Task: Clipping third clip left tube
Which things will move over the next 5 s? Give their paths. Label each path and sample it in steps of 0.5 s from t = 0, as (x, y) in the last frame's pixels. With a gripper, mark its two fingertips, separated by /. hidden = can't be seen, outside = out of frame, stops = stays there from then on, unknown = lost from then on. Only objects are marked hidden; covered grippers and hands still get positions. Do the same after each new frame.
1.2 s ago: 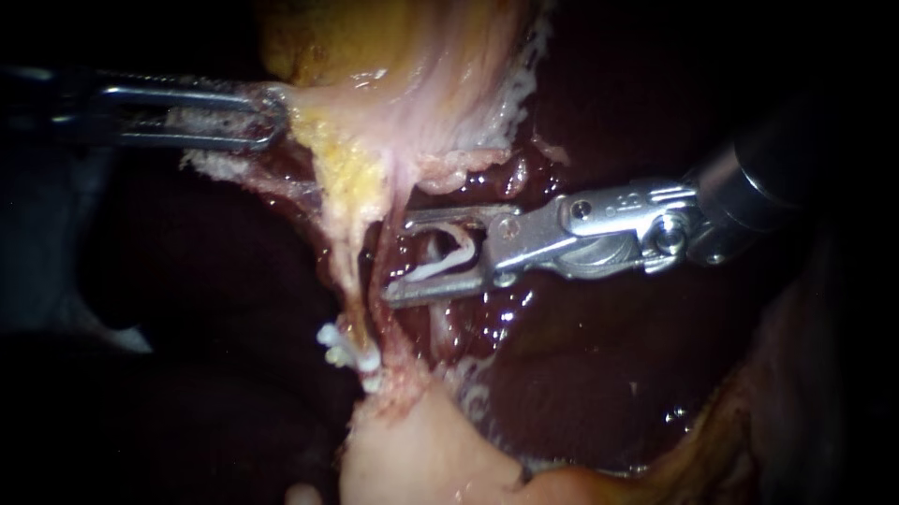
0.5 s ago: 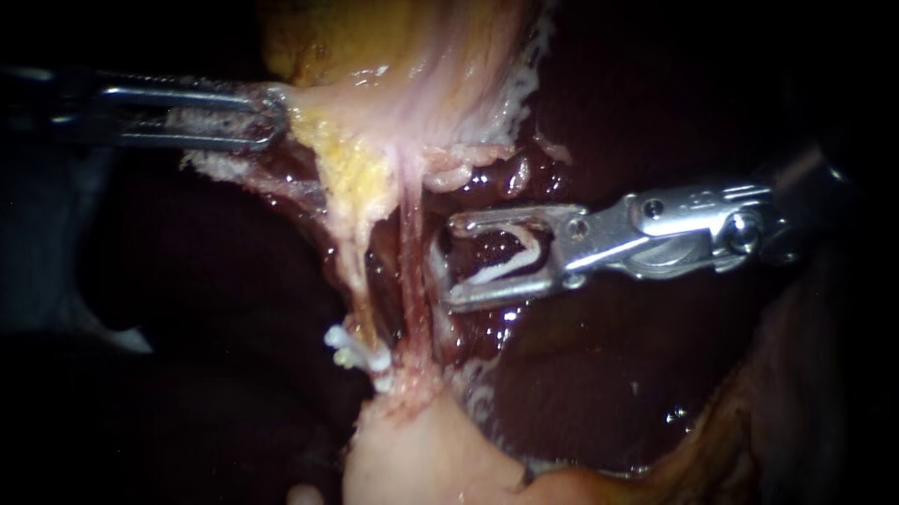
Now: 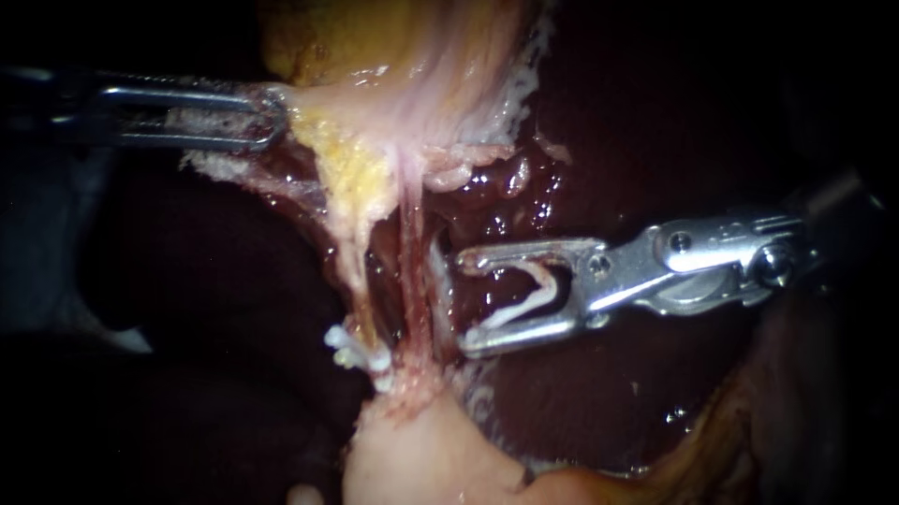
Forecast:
white surgical clip: (518, 295) (471, 316) (442, 312) (400, 319) (353, 332) (331, 348) (331, 344) (330, 294) (323, 276) (321, 285) (317, 288)
pale yellowish tissue tube: (357, 288) (357, 288) (357, 288) (354, 288) (344, 289) (336, 297) (340, 300) (344, 288) stops
right gripper: (458, 260)/(462, 345) (414, 283)/(414, 368) (389, 280)/(382, 363) (352, 289)/(345, 370) (301, 304)/(296, 384) (277, 320)/(269, 401) (275, 313)/(265, 397) (273, 263)/(259, 344) (265, 247)/(249, 325) (259, 259)/(244, 336) (254, 268)/(242, 330)

